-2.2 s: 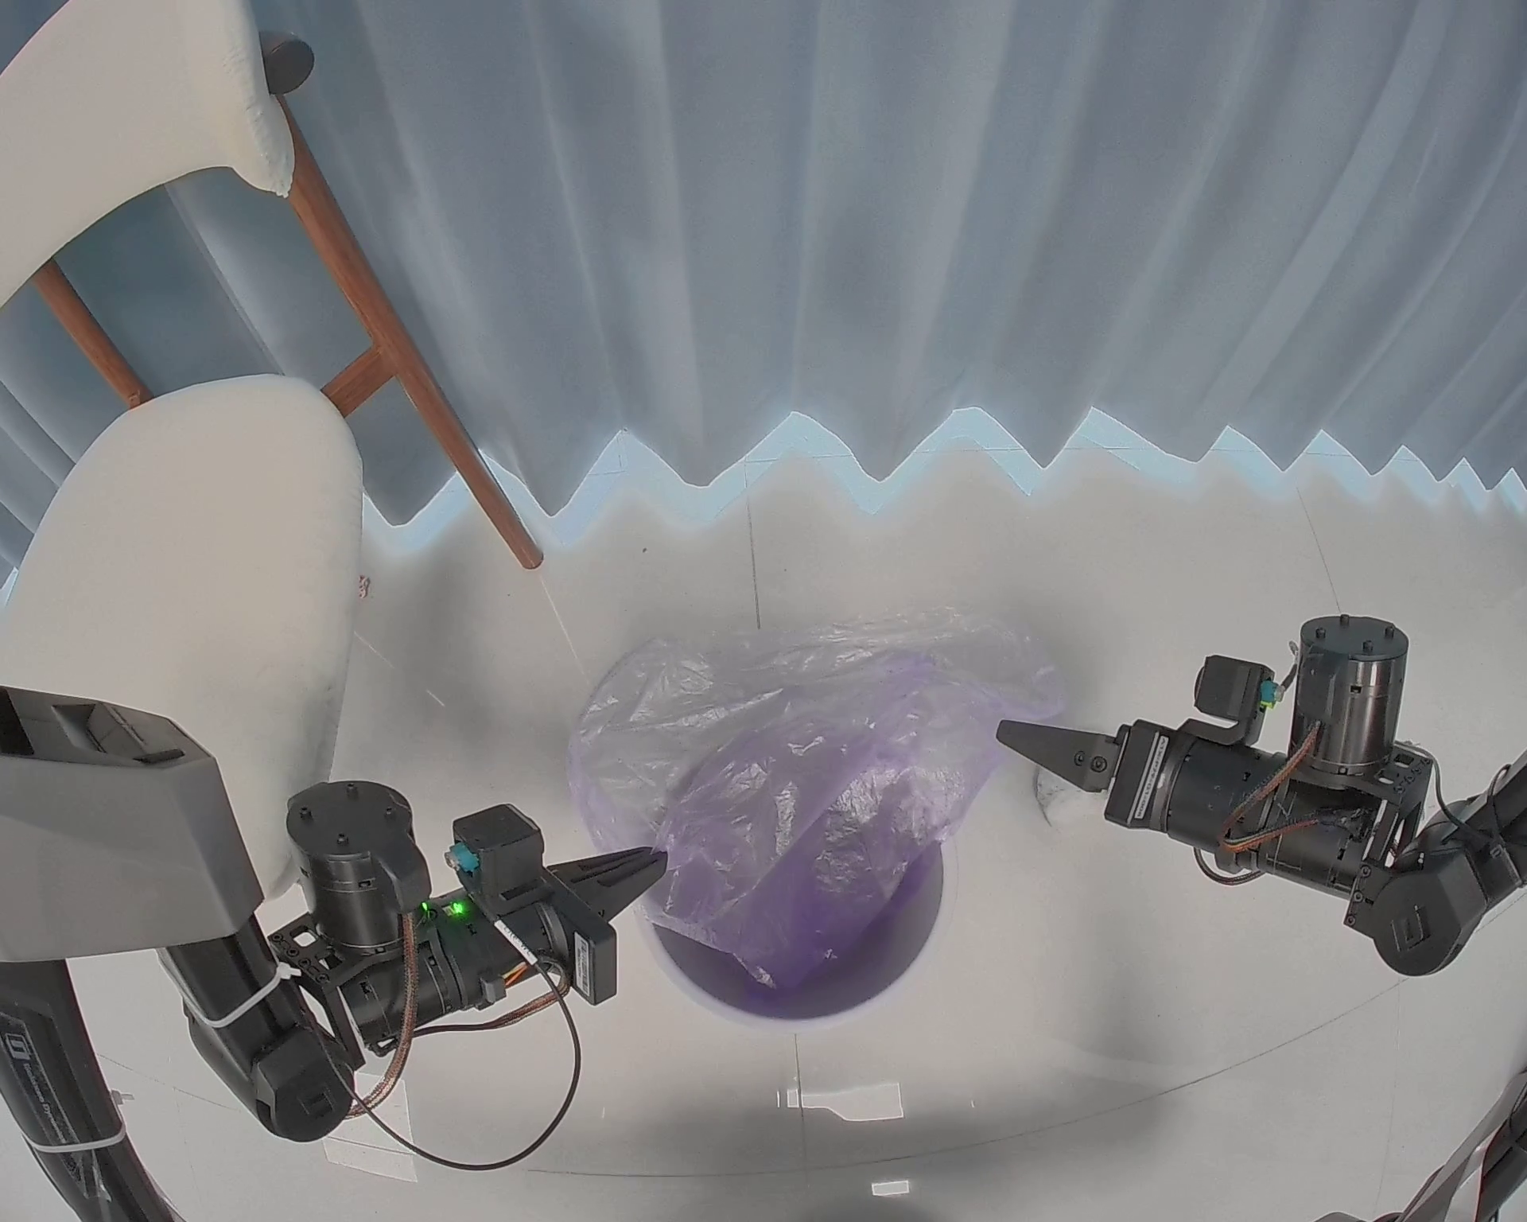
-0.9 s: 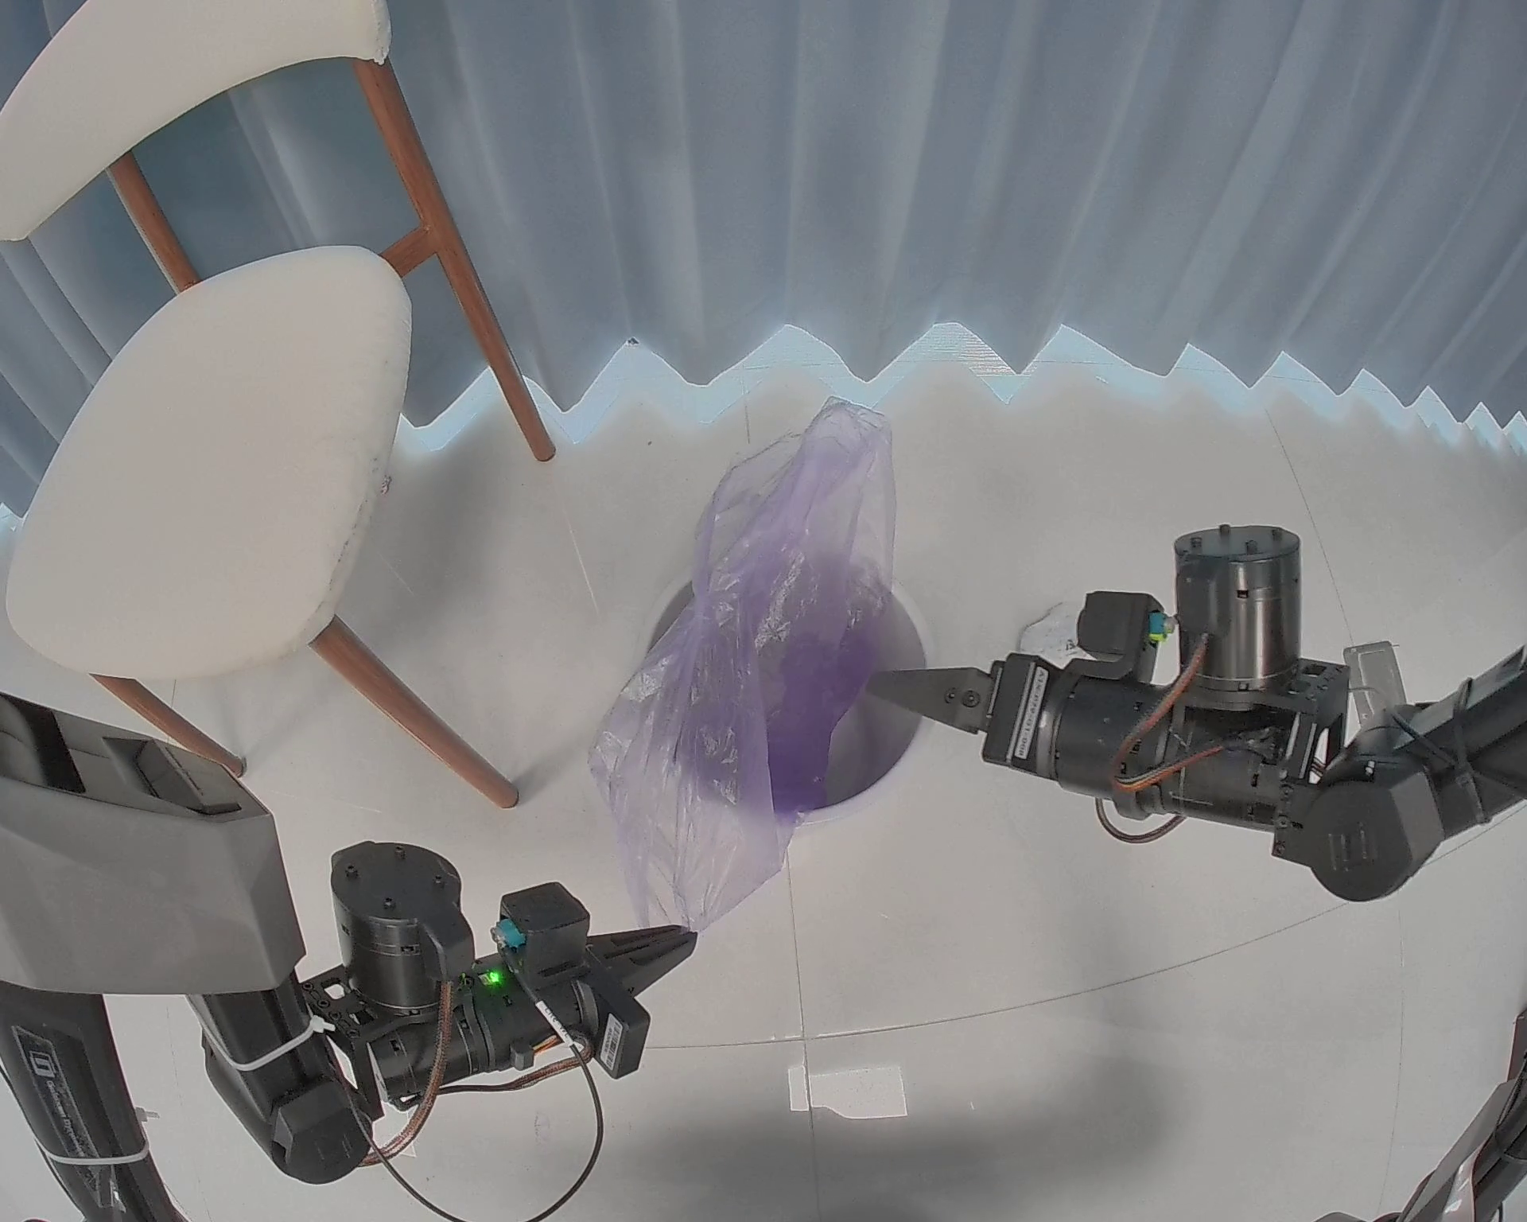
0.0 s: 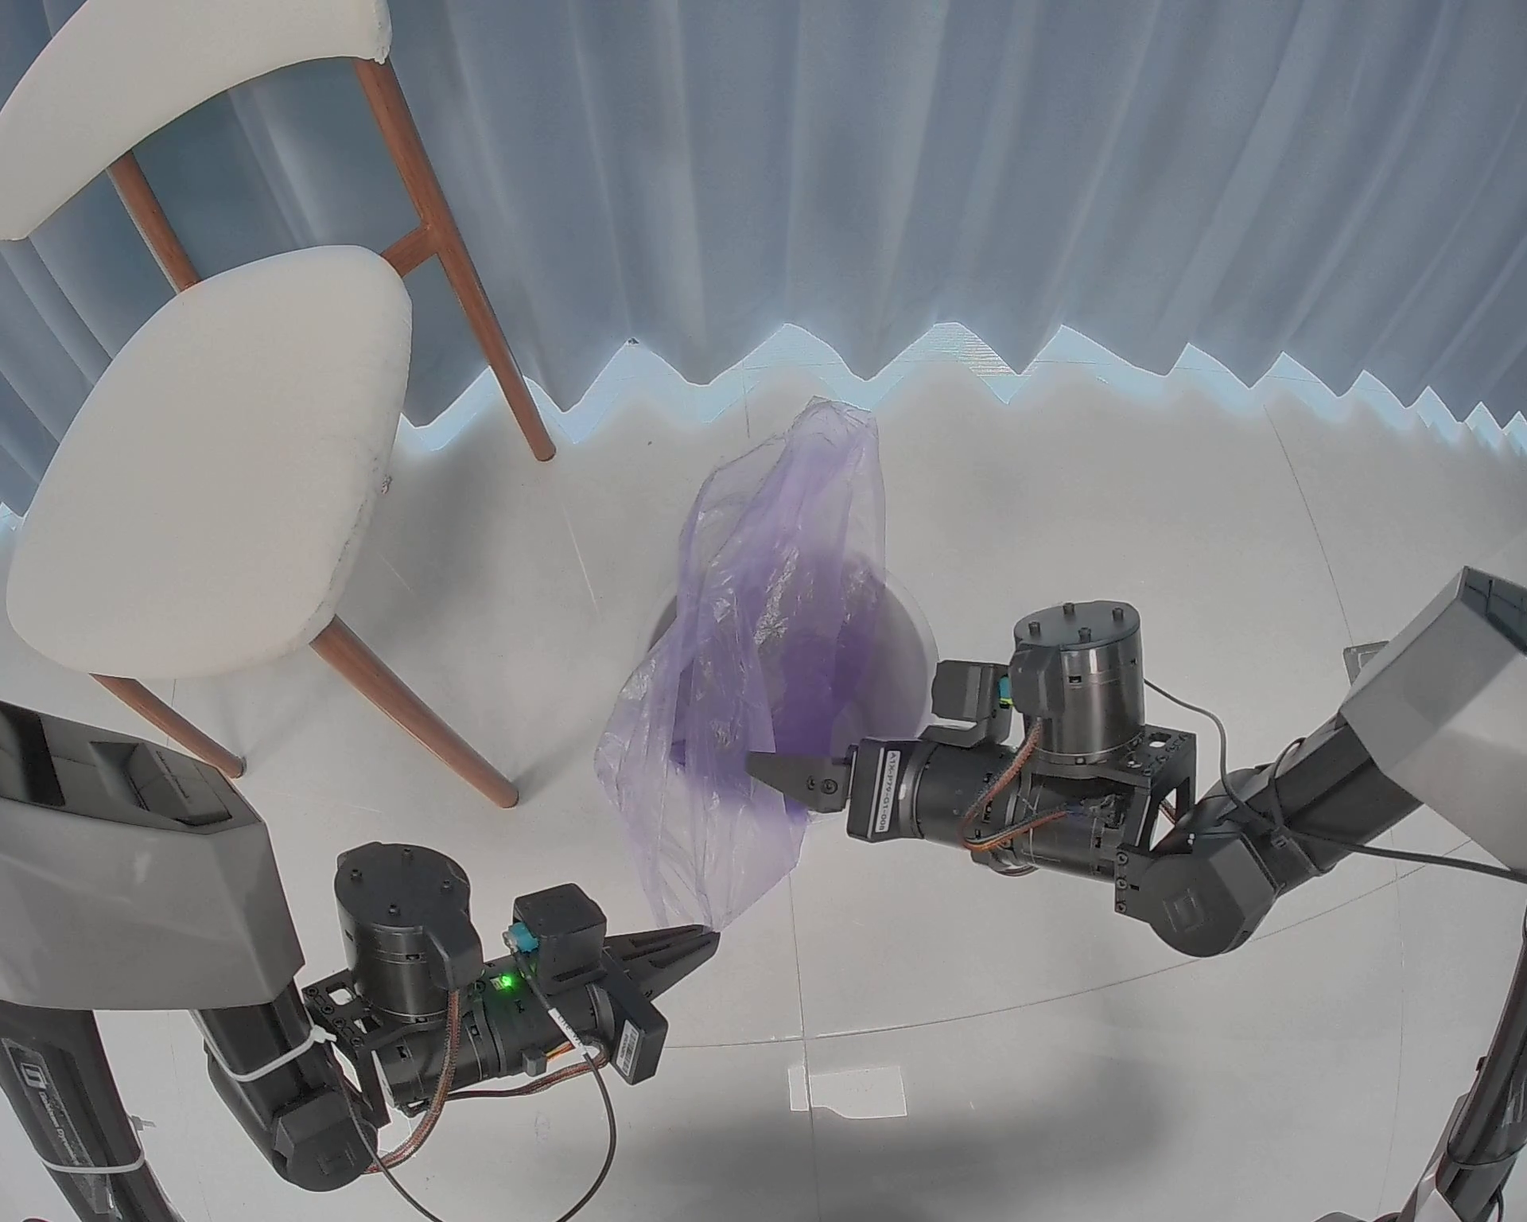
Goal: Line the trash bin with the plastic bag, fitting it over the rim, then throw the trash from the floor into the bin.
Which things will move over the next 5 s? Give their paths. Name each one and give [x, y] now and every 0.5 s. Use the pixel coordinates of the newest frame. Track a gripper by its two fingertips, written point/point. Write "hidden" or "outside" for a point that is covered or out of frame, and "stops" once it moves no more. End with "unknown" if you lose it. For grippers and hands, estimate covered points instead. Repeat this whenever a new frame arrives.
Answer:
purple plastic bag: [752, 668] [752, 668] [746, 664] [738, 656] [741, 652] [796, 657] [848, 679] [856, 687] [858, 687] [871, 680] [902, 666]
white round trash bin: [787, 678] [787, 678] [787, 678] [787, 678] [790, 678] [849, 678] [906, 690] [911, 698] [911, 701] stops
robot's left gripper: [706, 935]/[712, 940] [707, 938]/[712, 943] [676, 935]/[682, 940] [663, 877]/[669, 881] [657, 892]/[663, 896] [675, 889]/[681, 895] [731, 916]/[737, 921] [747, 933]/[752, 939] [748, 927]/[754, 933] [737, 917]/[743, 923] [754, 915]/[760, 919]
robot's right gripper: [752, 771]/[855, 767] [735, 632]/[839, 639] [774, 542]/[870, 570] [787, 588]/[882, 610] [807, 622]/[900, 640] [814, 624]/[907, 643] [817, 600]/[912, 615] [799, 611]/[896, 616] [858, 624]/[864, 624] [946, 618]/[951, 619] [1088, 657]/[1092, 659]

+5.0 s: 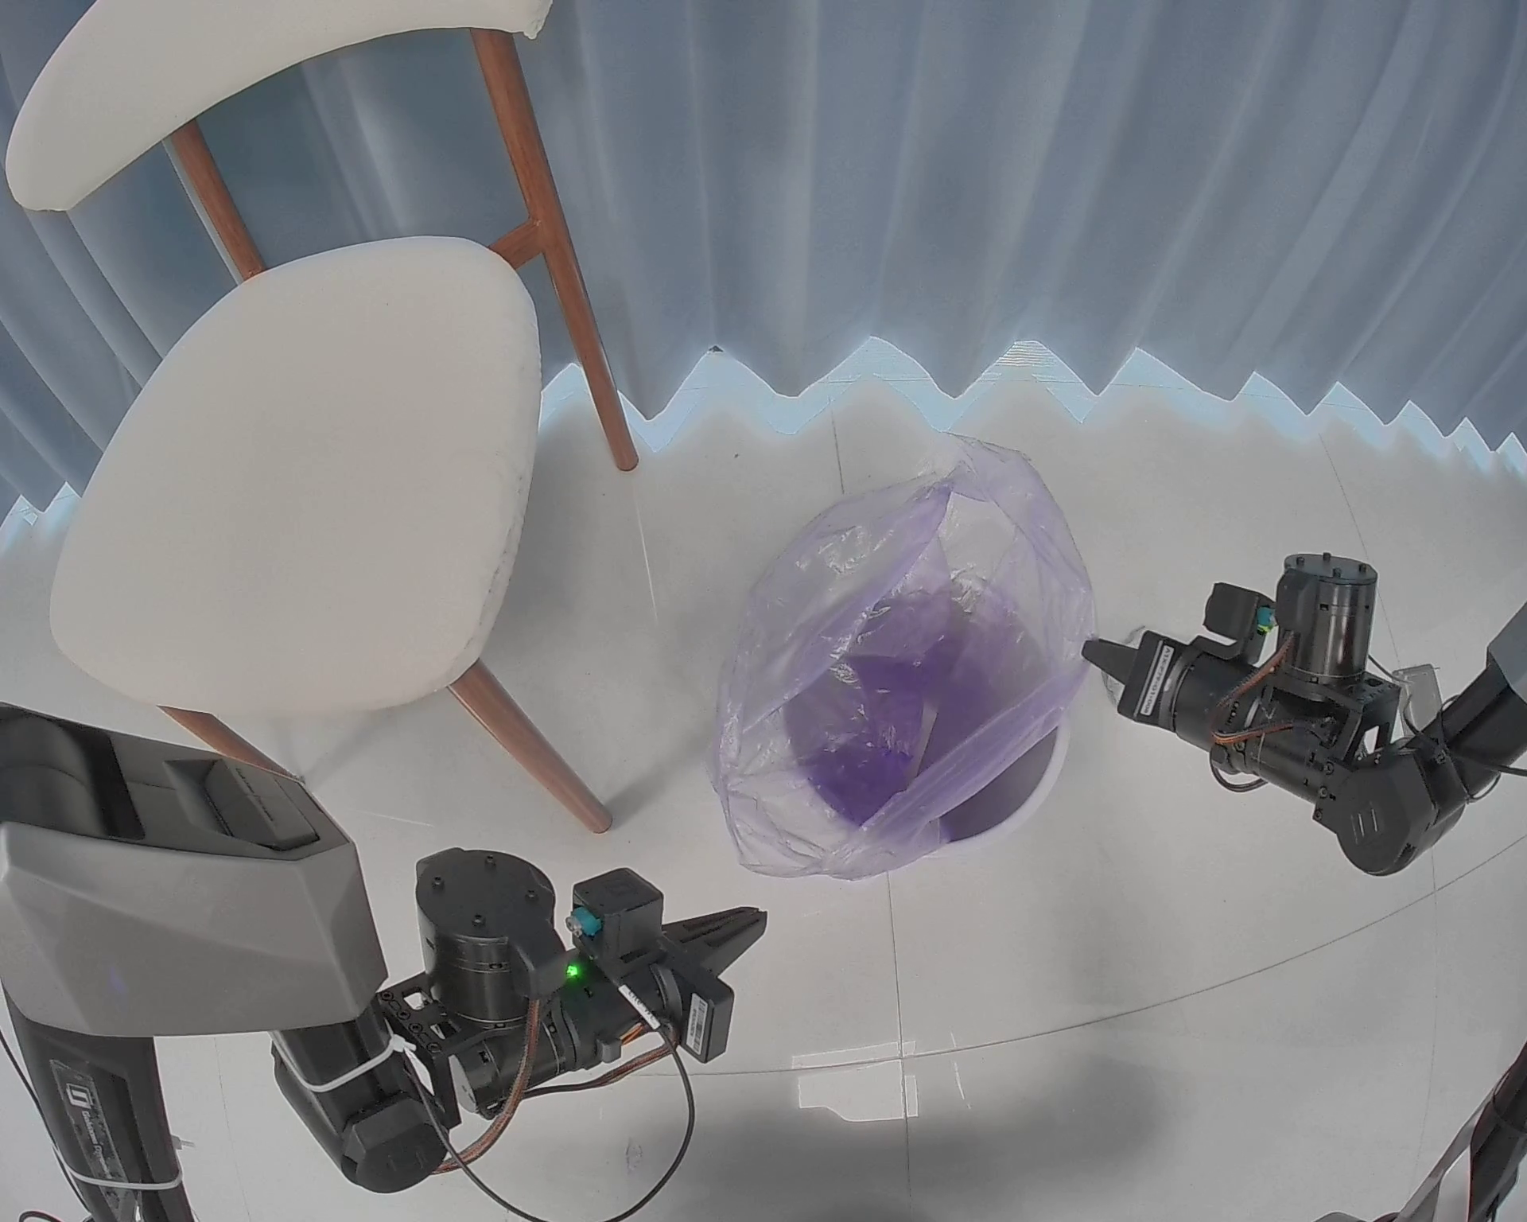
purple plastic bag: [902, 666] [911, 668] [925, 664] [940, 667] stops
robot's left gripper: [754, 915]/[760, 919] [835, 875]/[842, 880] [808, 924]/[815, 928] [809, 964]/[816, 969] [830, 807]/[835, 805] [823, 908]/[837, 909] [749, 781]/[883, 741] [755, 746]/[870, 686] [735, 720]/[856, 647] [743, 807]/[845, 708] [807, 812]/[815, 806]
robot's right gripper: [1088, 657]/[1092, 659] [1100, 708]/[1104, 709] [1119, 727]/[1123, 728] [1119, 762]/[1123, 763] [1121, 756]/[1125, 757] [1125, 742]/[1129, 743] [1126, 737]/[1130, 738] [1128, 733]/[1132, 734] [1129, 723]/[1133, 724] stops

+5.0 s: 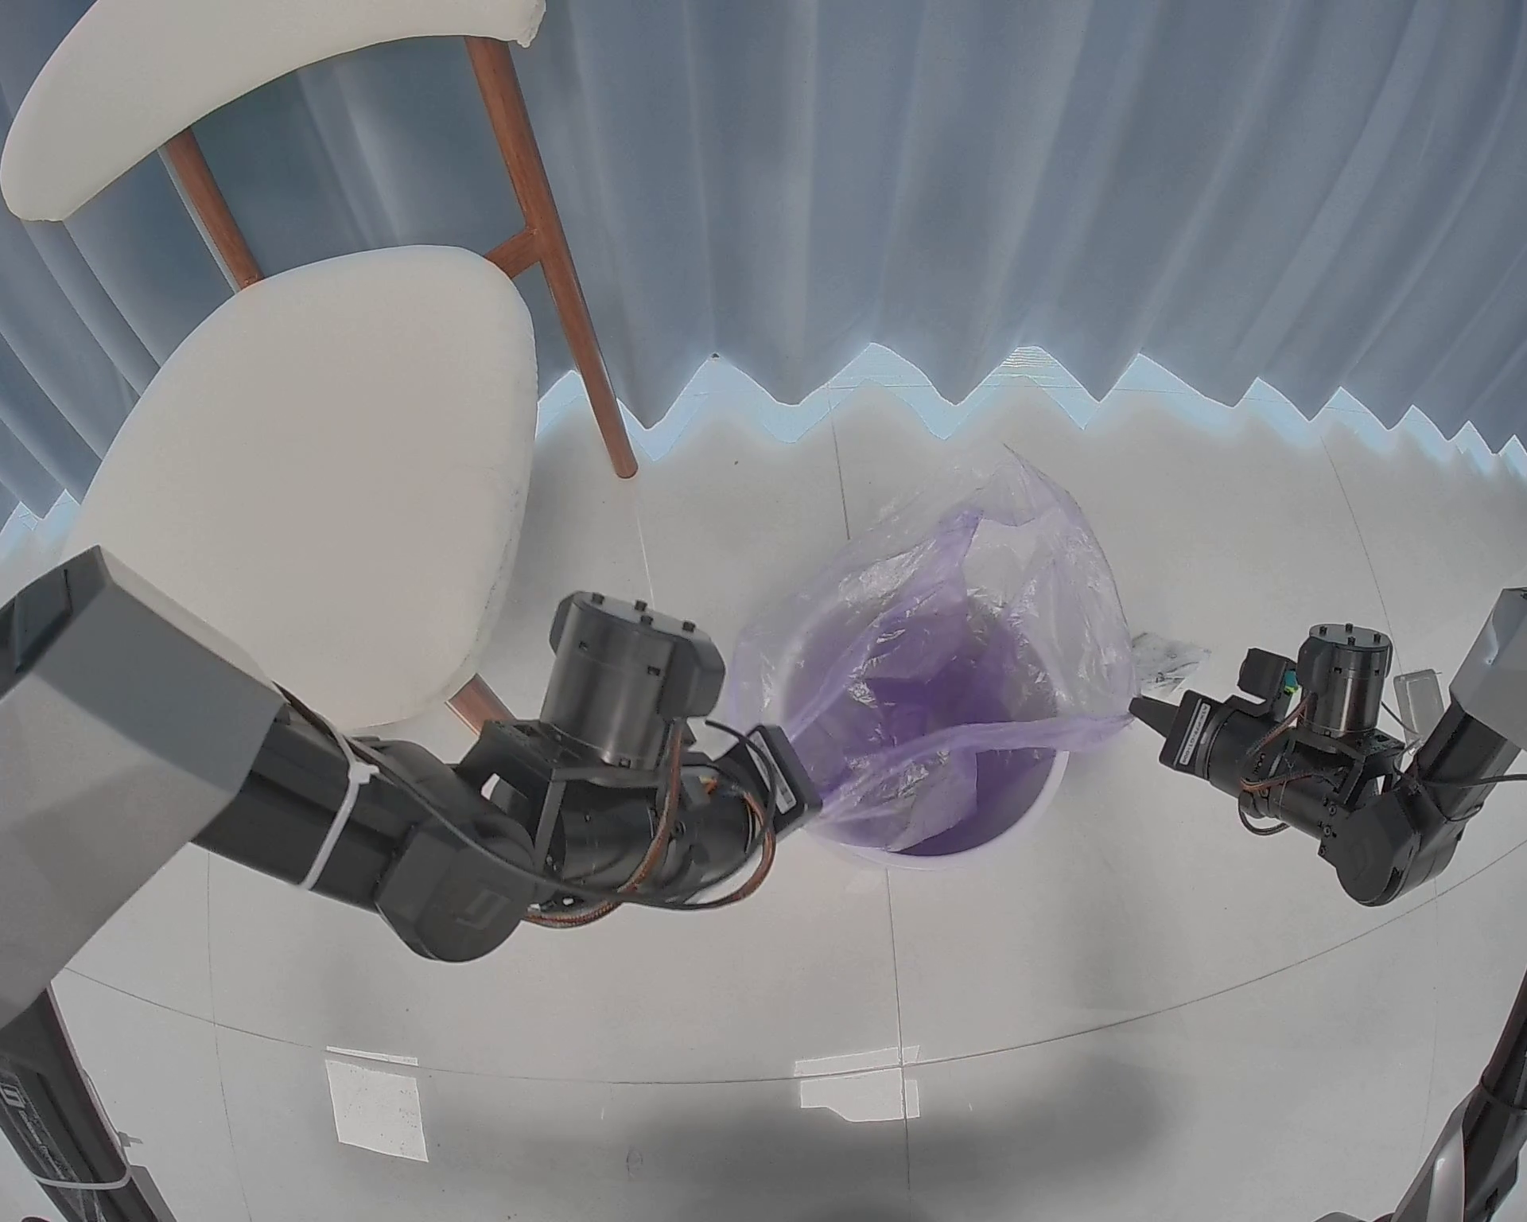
purple plastic bag: [942, 661] [948, 689] [948, 692] [946, 684] [946, 683] [945, 683] [955, 698] stops
robot's left gripper: [807, 812]/[815, 806] [770, 923]/[776, 923] [768, 898]/[774, 898] [792, 879]/[797, 880] [798, 877]/[804, 877] [798, 875]/[804, 875] [774, 894]/[779, 894] [749, 874]/[755, 875] [748, 878]/[753, 879] [747, 848]/[752, 848] [697, 855]/[812, 860]
robot's right gripper: [1133, 714]/[1136, 715] [1144, 709]/[1147, 710] [1148, 713]/[1152, 715] [1165, 673]/[1171, 678] [1129, 653]/[1189, 693] [1106, 699]/[1147, 722] [1113, 738]/[1117, 740] [1114, 734]/[1117, 736] [1110, 741]/[1114, 743] [1112, 727]/[1115, 729] [1092, 720]/[1136, 745]

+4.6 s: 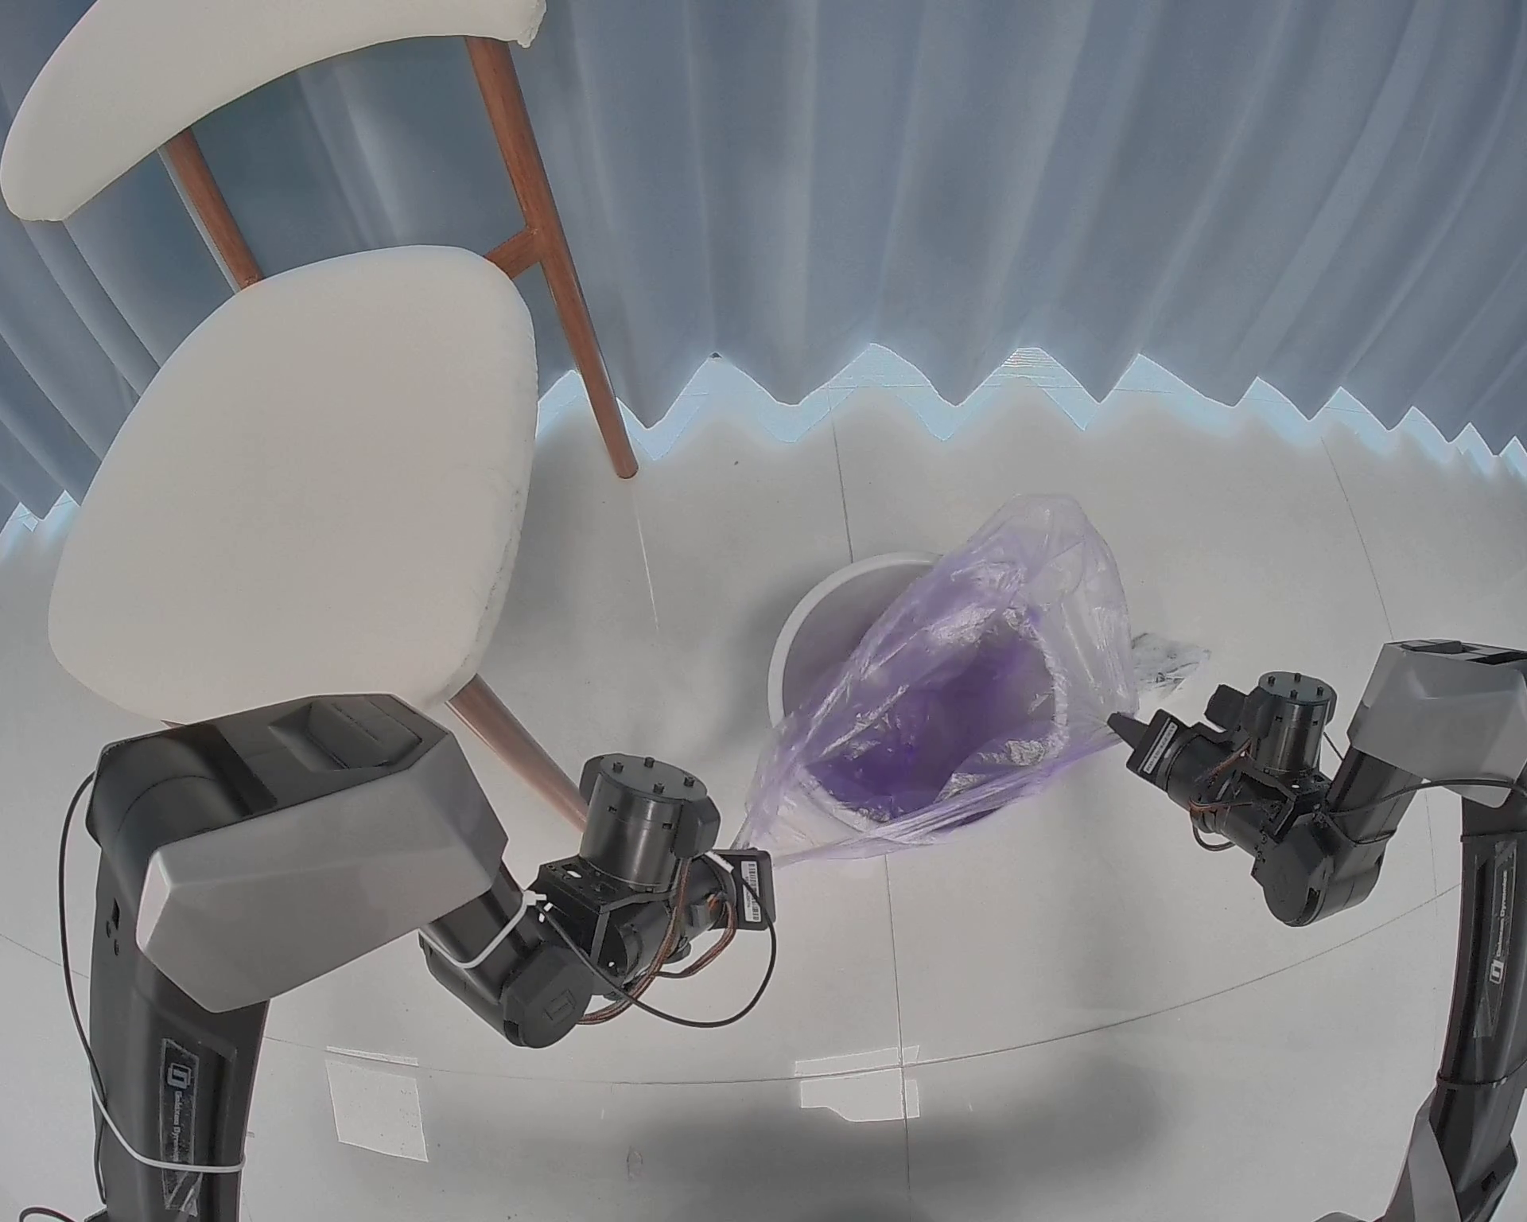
purple plastic bag: [957, 692] [958, 692] [961, 705] [972, 816] [943, 867] [881, 878] [813, 883] [759, 888] stops
white round trash bin: [919, 699] [917, 701] [917, 712] [922, 815] [893, 866] [835, 877] [771, 882] [721, 885] stops
robot's left gripper: [741, 855]/[752, 855] [699, 860]/[817, 868] [671, 784]/[814, 830] [644, 600]/[811, 635] [634, 601]/[791, 639] [640, 585]/[793, 607] [714, 558]/[808, 482] [651, 600]/[808, 655] [640, 723]/[772, 807] [540, 747]/[638, 851] [574, 796]/[666, 888]
robot's right gripper: [1114, 726]/[1117, 728] [1089, 712]/[1145, 744] [1109, 662]/[1166, 698] [1114, 645]/[1173, 684] [1070, 677]/[1134, 707] [1075, 663]/[1138, 695] [1087, 650]/[1148, 682] [1101, 634]/[1160, 669] [1109, 626]/[1167, 661] [1122, 614]/[1177, 650] [1155, 577]/[1204, 616]

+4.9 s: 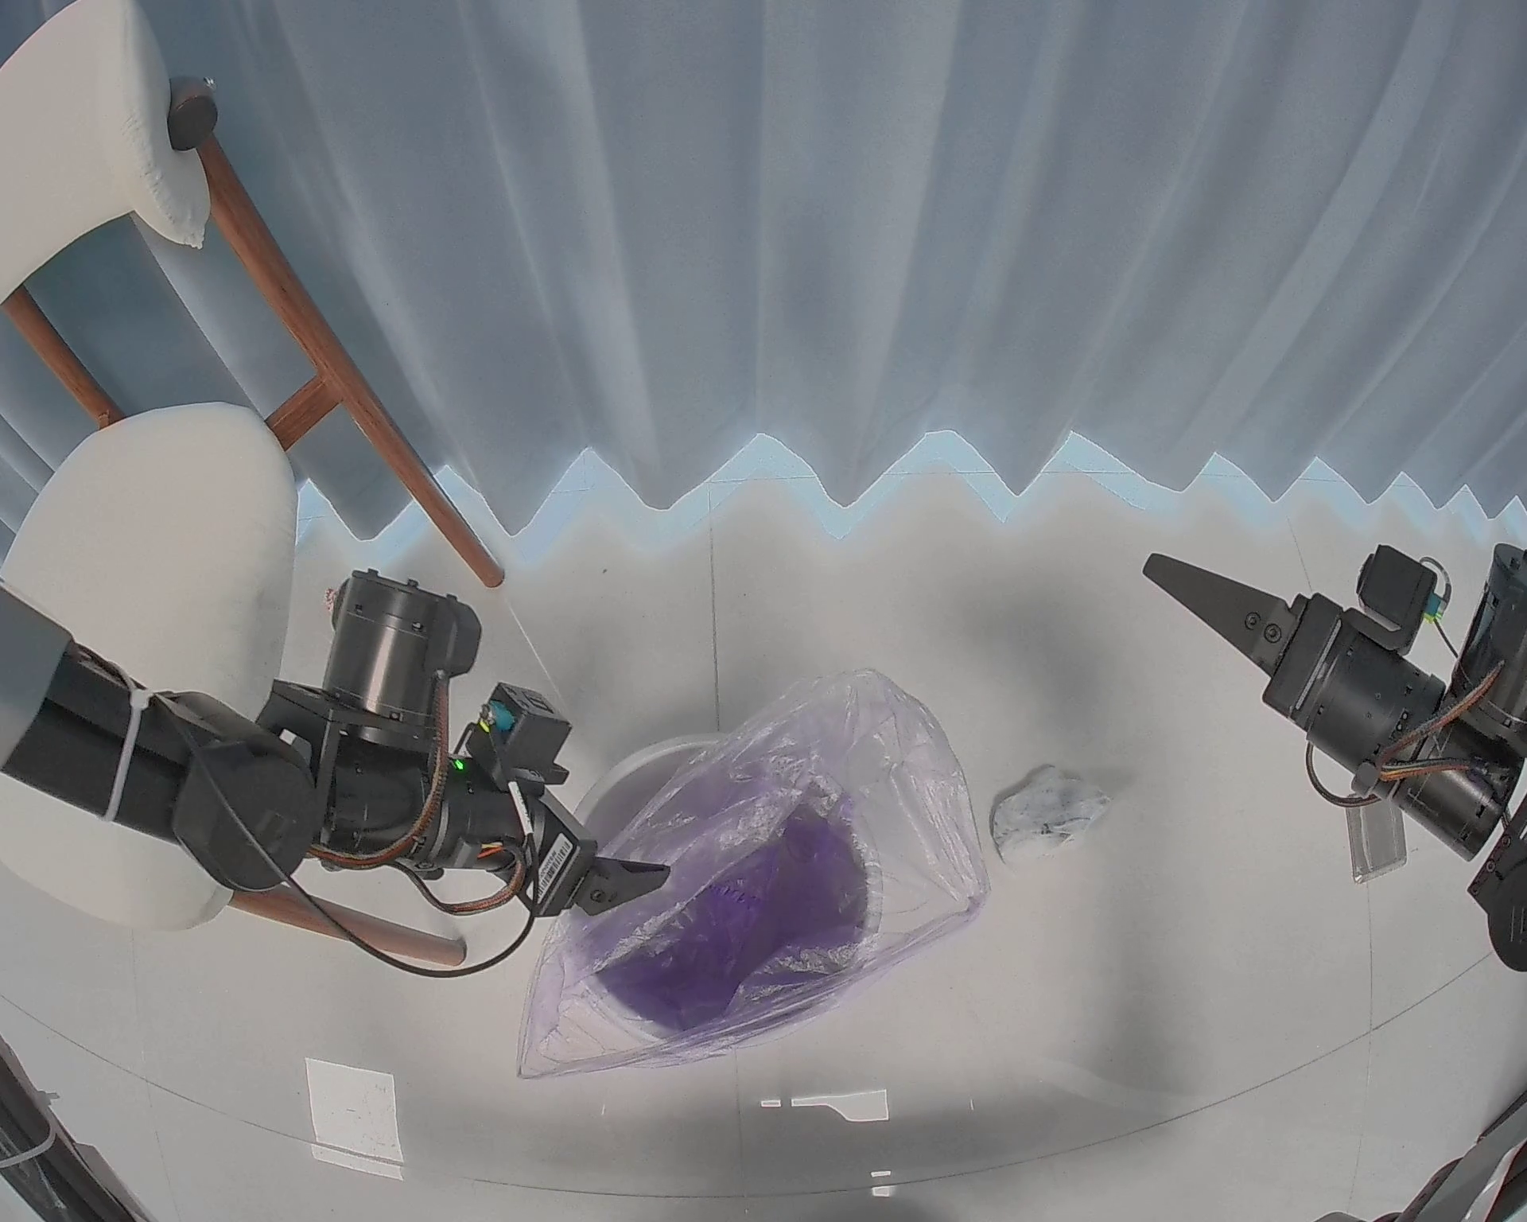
purple plastic bag: [759, 888] [746, 874] [733, 860] [722, 858] [713, 860] [719, 848] [721, 843] [723, 845] [726, 843] [728, 842] [728, 859]
robot's left gripper: [567, 778]/[660, 871] [619, 853]/[626, 859] [574, 746]/[579, 750] [545, 737]/[550, 740] [566, 771]/[571, 774] [555, 730]/[560, 733] [562, 721]/[567, 724] [564, 725]/[569, 728] [575, 726]/[579, 727] [610, 741]/[614, 740] [604, 756]/[608, 754]
robot's right gripper: [1152, 579]/[1201, 619] [1161, 569]/[1208, 609] [1172, 552]/[1218, 595] [1180, 541]/[1225, 586] [1170, 577]/[1217, 614] [1020, 774]/[1099, 724] [891, 818]/[970, 748] [900, 775]/[922, 757] [941, 723]/[946, 721] [950, 715]/[953, 716] [941, 747]/[944, 749]

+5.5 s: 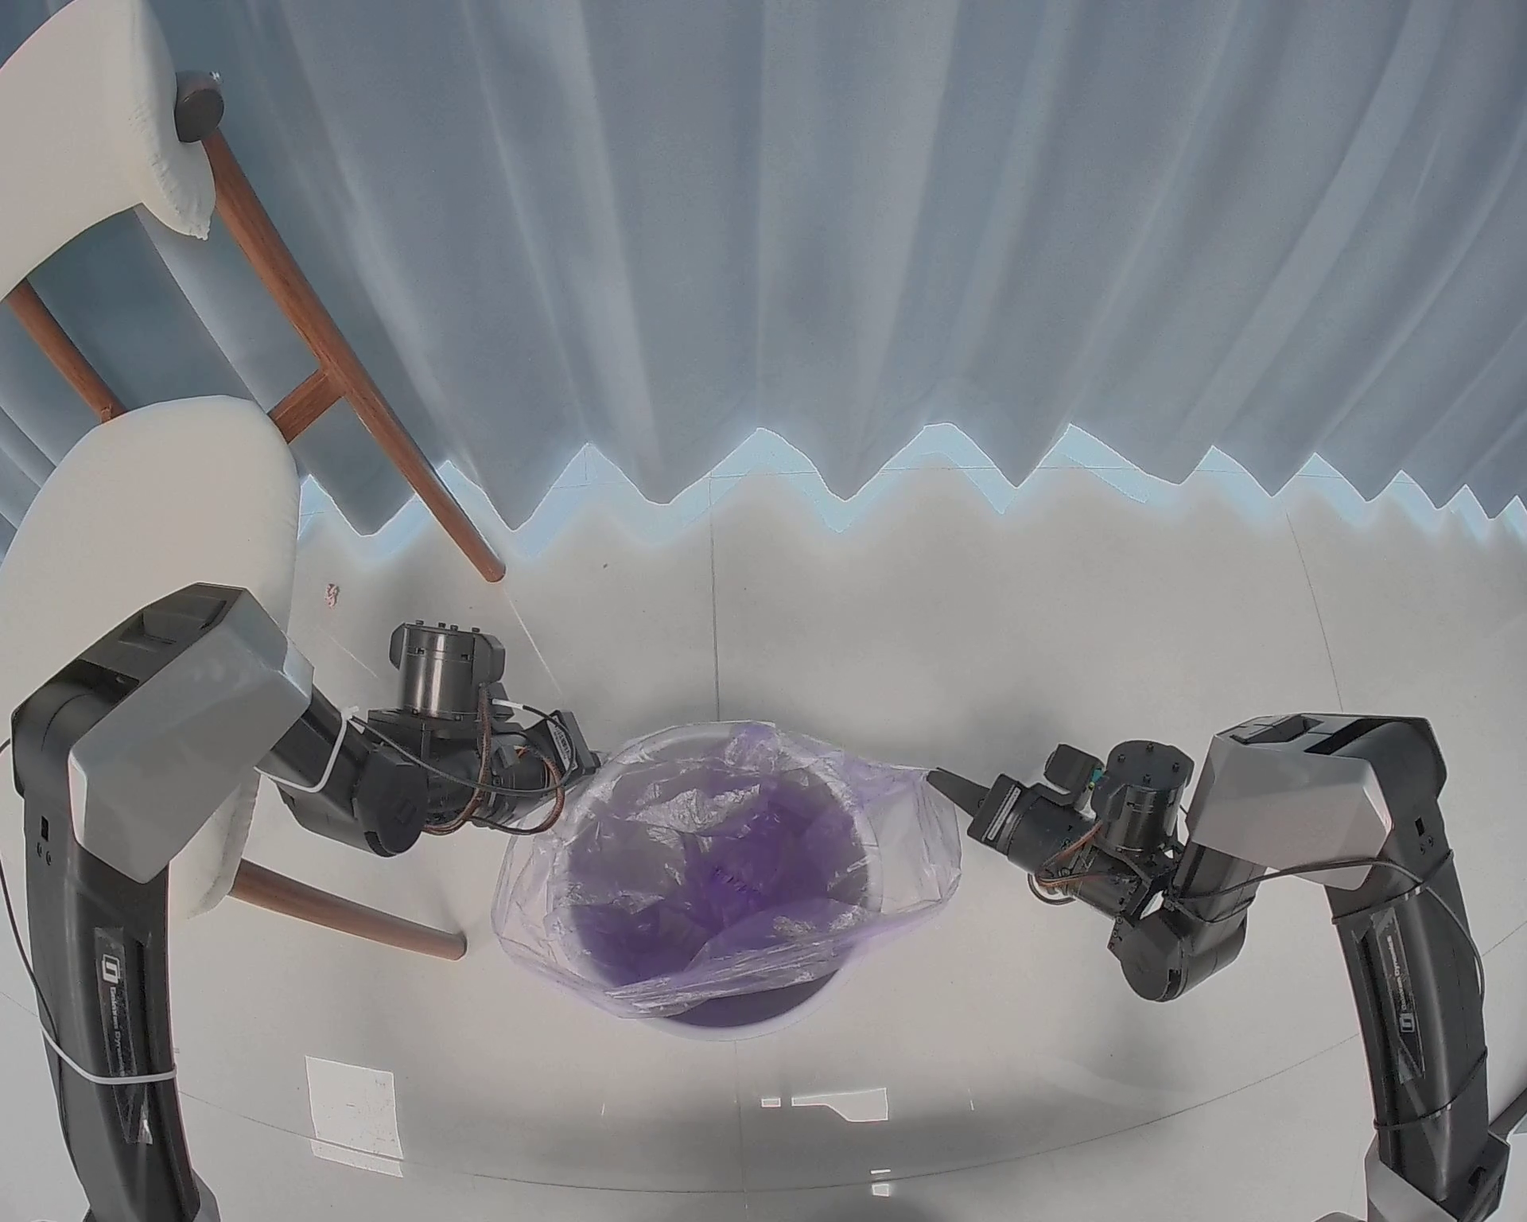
purple plastic bag: [725, 866] [723, 864] [721, 862] [721, 850] [725, 745] [723, 716] stops
white round trash bin: [721, 885] [721, 885] [721, 885] [721, 871] [721, 764] [721, 735] stops
robot's left gripper: [591, 766]/[595, 763] [572, 776]/[599, 758] [526, 745]/[609, 689] [519, 707]/[598, 652] [553, 814]/[638, 774] [542, 889]/[627, 814] [569, 888]/[646, 805] [615, 881]/[619, 876] [611, 869]/[618, 861] [591, 832]/[667, 746] [632, 822]/[636, 818]
robot's right gripper: [933, 784]/[935, 785] [924, 793]/[941, 802] [942, 770]/[989, 807] [985, 680]/[1020, 735] [1039, 579]/[1065, 639] [1053, 573]/[1084, 625] [1074, 541]/[1101, 596] [1085, 525]/[1109, 581] [1086, 523]/[1110, 580] stops

